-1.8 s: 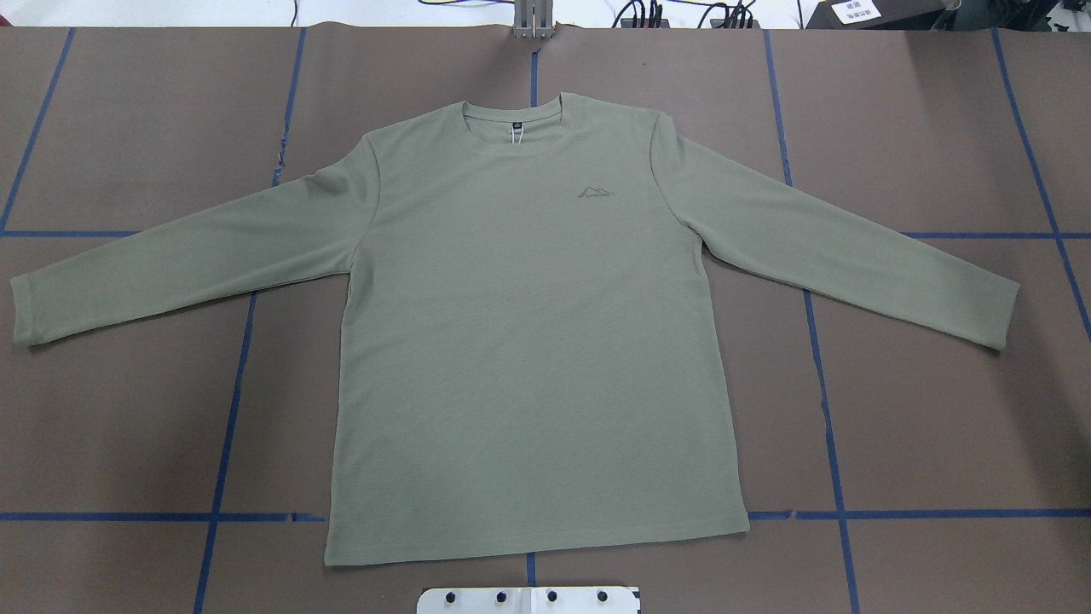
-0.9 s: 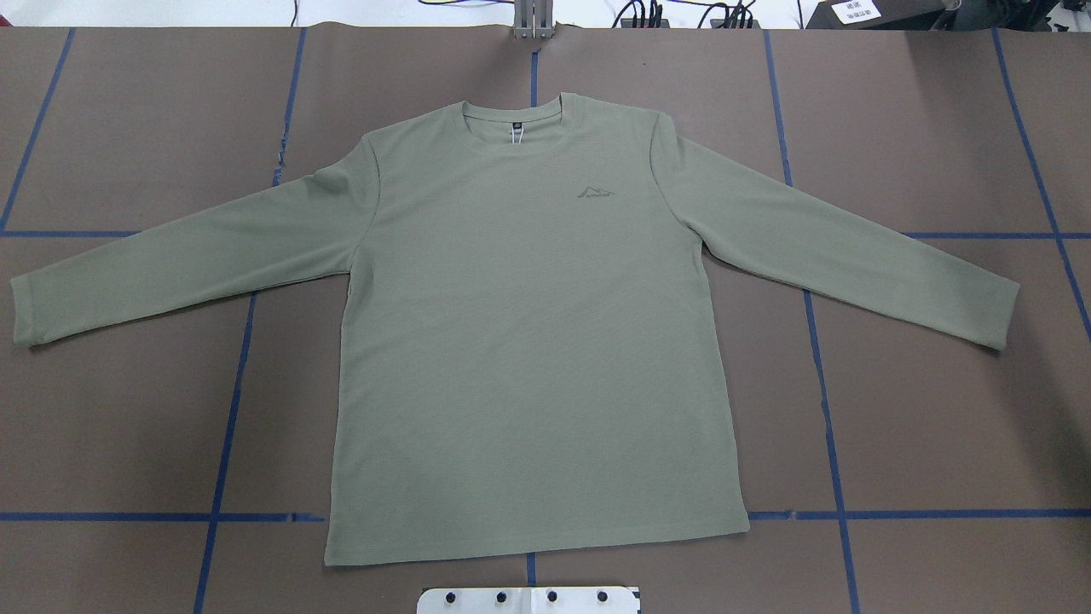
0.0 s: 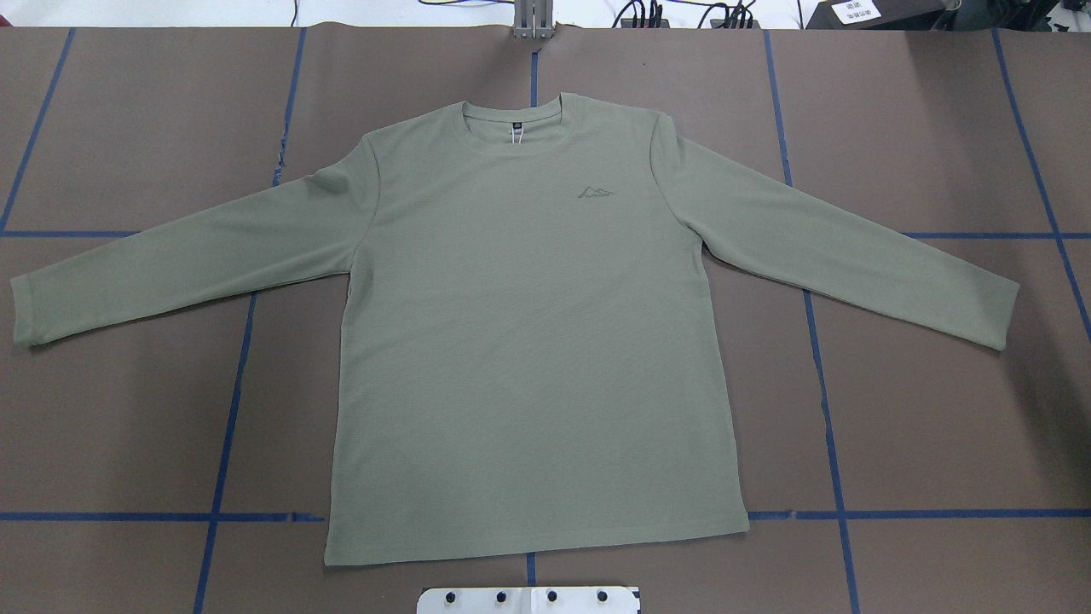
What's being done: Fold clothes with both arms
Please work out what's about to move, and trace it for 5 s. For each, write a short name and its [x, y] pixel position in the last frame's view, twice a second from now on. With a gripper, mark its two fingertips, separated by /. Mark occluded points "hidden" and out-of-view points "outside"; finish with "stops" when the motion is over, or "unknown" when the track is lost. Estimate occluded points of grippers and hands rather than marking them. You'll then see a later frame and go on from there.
robot's right gripper: outside [1042, 237]/outside [996, 264]/[1045, 262] [991, 281]/[1038, 278] [985, 289]/[1029, 287] [985, 289]/[1017, 286] [988, 288]/[1017, 286] [990, 289]/[1019, 287] [999, 285]/[1002, 285] [998, 255]/[1000, 255] [965, 180]/[968, 180]

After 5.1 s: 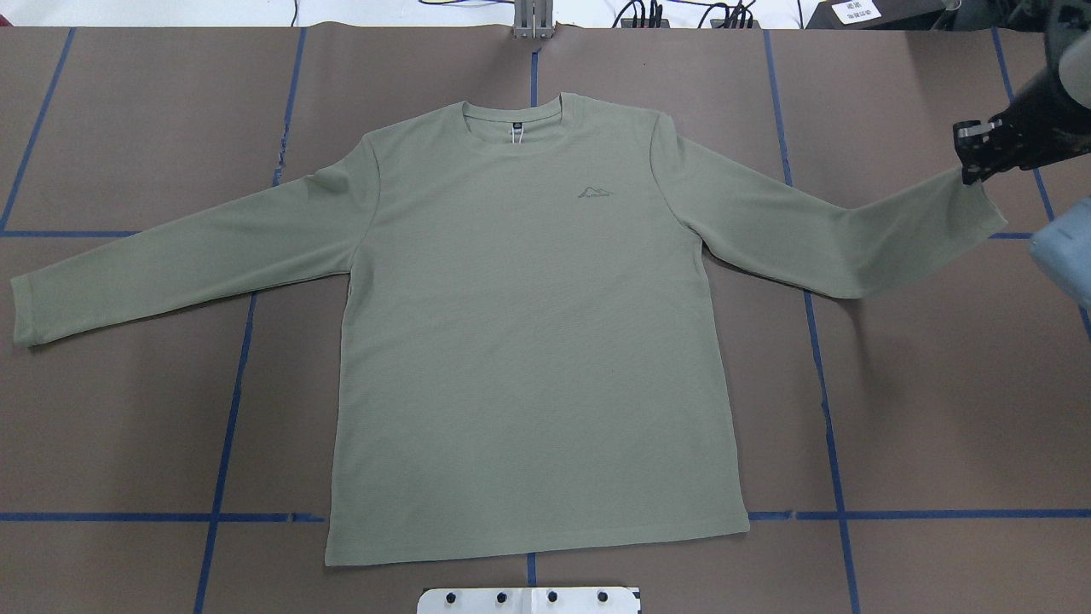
green long-sleeve shirt: [527, 321] [505, 325] [497, 328] stops
robot's left gripper: outside outside outside outside outside outside outside outside outside outside outside/[24, 280]
robot's right gripper: [924, 162]/[928, 162] [737, 114]/[740, 114] [553, 110]/[556, 110] [465, 144]/[468, 144] [433, 154]/[435, 154] [403, 146]/[434, 147] [402, 95]/[470, 99] [551, 37]/[621, 37] [703, 27]/[771, 20] [740, 31]/[807, 24] [741, 32]/[809, 25]

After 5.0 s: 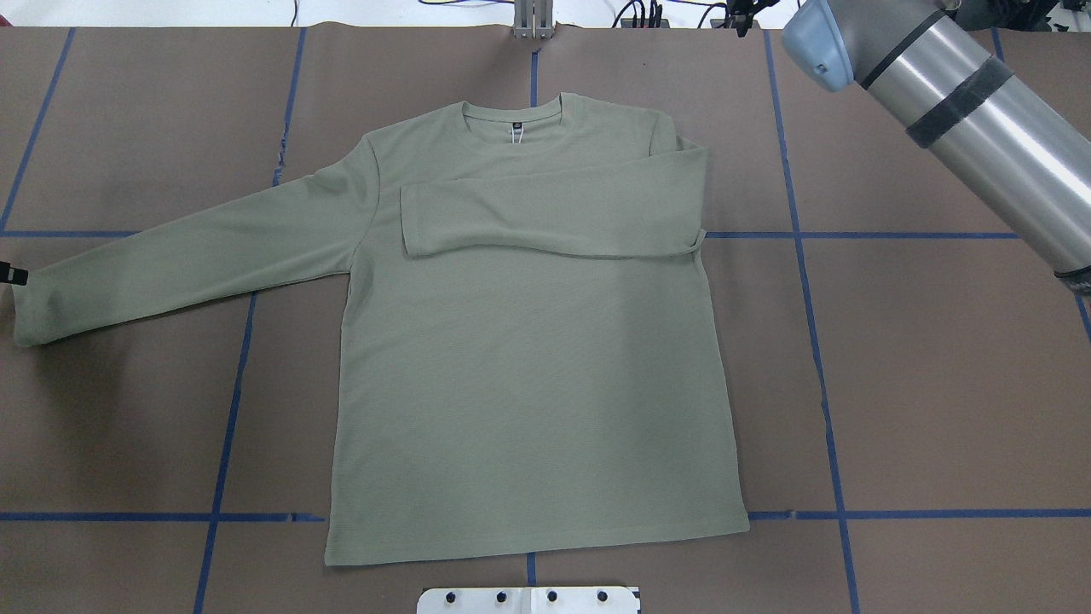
green long-sleeve shirt: [493, 329] [493, 329] [493, 329] [493, 329] [493, 329] [494, 329] [505, 330] [515, 331] [525, 332] stops
robot's left gripper: outside/[25, 280] [4, 280]/[38, 284] [8, 283]/[38, 287] [13, 286]/[39, 289] [28, 286]/[29, 286] [52, 271]/[53, 271] [108, 199]/[110, 199] [290, 158]/[291, 158] [493, 157]/[495, 156] [590, 193]/[592, 192] [628, 224]/[630, 223]
robot's right gripper: [742, 32]/[809, 25] [743, 33]/[810, 26] [743, 33]/[811, 26] [746, 36]/[813, 29] [744, 35]/[811, 28] [746, 37]/[813, 30] [752, 42]/[819, 35] [759, 44]/[826, 38] [764, 44]/[832, 37] stops

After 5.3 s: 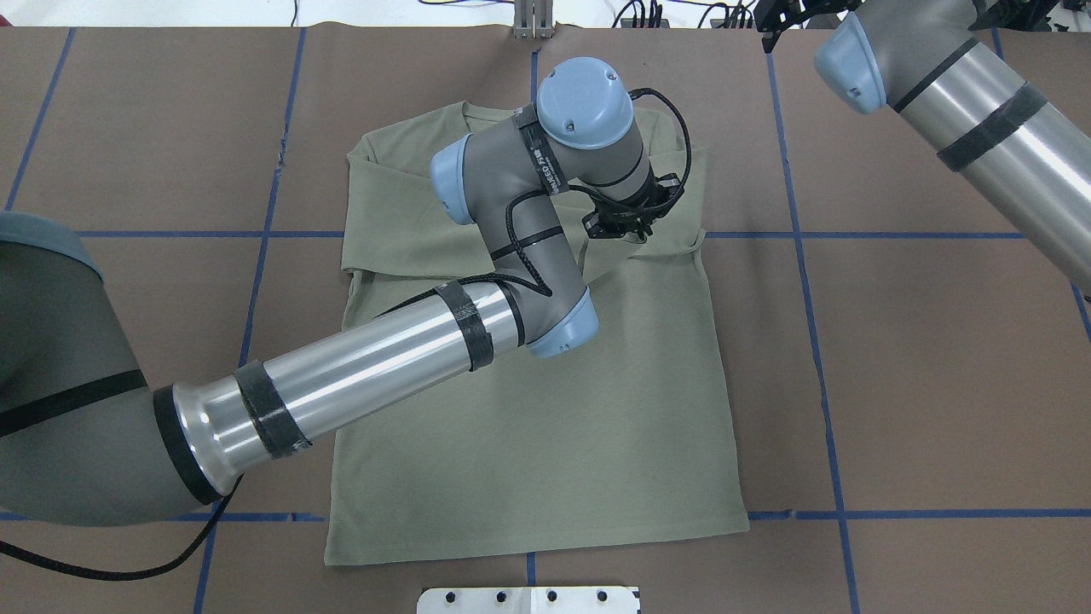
robot's left gripper: [645, 231]/[647, 230] [647, 231]/[681, 214] [588, 226]/[651, 209] [460, 223]/[520, 214] [333, 293]/[393, 286] [270, 427]/[328, 414] [293, 527]/[334, 505] [321, 550]/[355, 529] [326, 554]/[356, 536] [351, 562]/[354, 560] [359, 568]/[361, 567]
robot's right gripper: [768, 48]/[835, 41] [766, 50]/[833, 43] [747, 72]/[814, 68] [707, 169]/[775, 172] [707, 316]/[778, 330] [708, 425]/[773, 447] [704, 460]/[768, 486] [703, 462]/[767, 488] [704, 461]/[767, 488] [704, 462]/[768, 488] [710, 467]/[773, 497]

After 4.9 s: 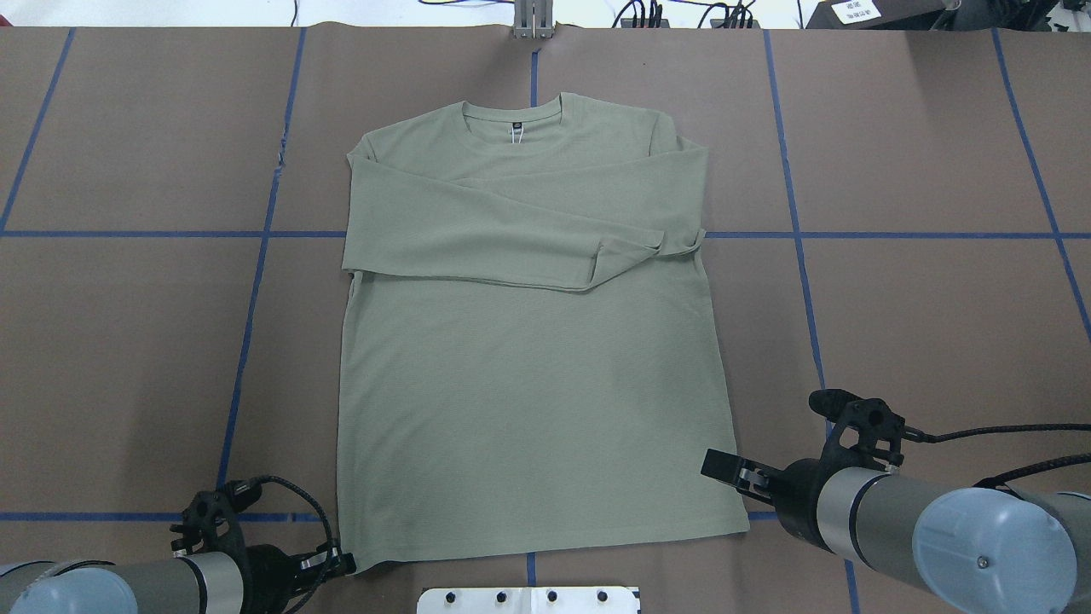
green long-sleeve shirt: [534, 338] [535, 338] [535, 339] [535, 339] [535, 339] [535, 339] [535, 339] [535, 340] [535, 341] [537, 358] [544, 410]
robot's left gripper: [357, 564]/[359, 563] [361, 580]/[364, 579] [362, 583]/[365, 582] [363, 584]/[365, 582] [363, 584]/[365, 583] [364, 584]/[366, 583] [364, 583]/[366, 582] [364, 583]/[366, 582] [365, 584]/[367, 583] [364, 597]/[366, 595] [317, 595]/[320, 593]
robot's right gripper: [708, 465]/[772, 493] [731, 484]/[788, 526] [718, 510]/[775, 552] [706, 506]/[761, 543] [713, 500]/[765, 534] [715, 501]/[764, 533] [716, 503]/[761, 532] [716, 505]/[754, 530] [726, 512]/[729, 514] [757, 511]/[760, 513] [809, 517]/[813, 520]

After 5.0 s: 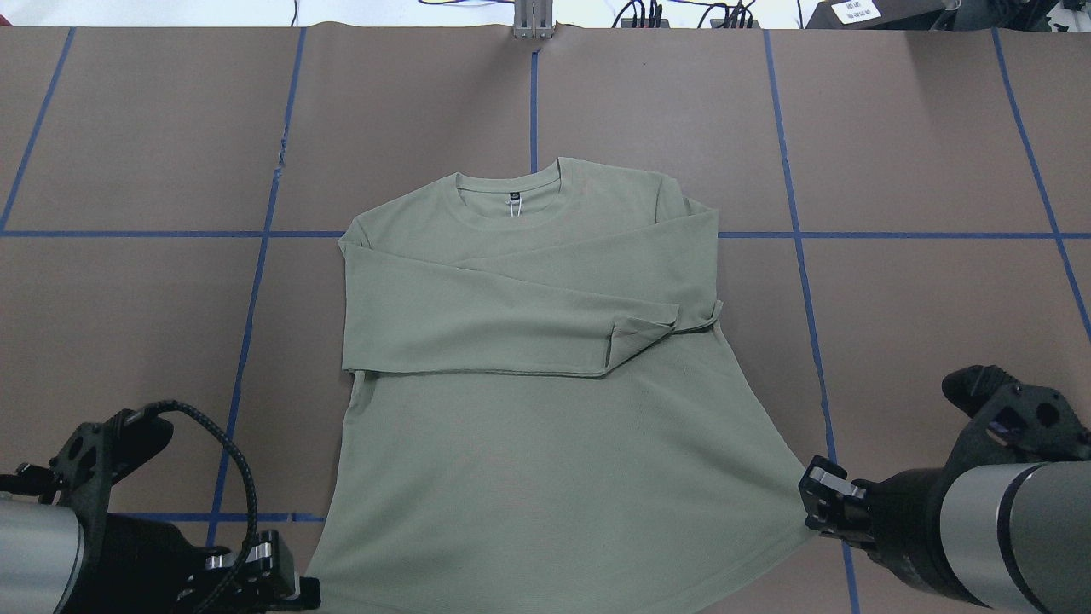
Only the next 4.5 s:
green long-sleeve shirt: [544, 411] [541, 326] [538, 291] [534, 285] stops
robot's left gripper: [318, 592]/[321, 590] [368, 393]/[370, 392] [339, 222]/[342, 222] [341, 186]/[343, 186] [346, 186]/[349, 185] [354, 192]/[357, 191] [321, 227]/[364, 224] [317, 325]/[371, 323] [333, 354]/[381, 351] [359, 367]/[382, 365]
robot's right gripper: [809, 516]/[812, 518] [756, 358]/[760, 360] [712, 199]/[715, 200] [671, 140]/[673, 142] [681, 139]/[683, 140] [687, 148]/[708, 155] [670, 136]/[727, 148] stops

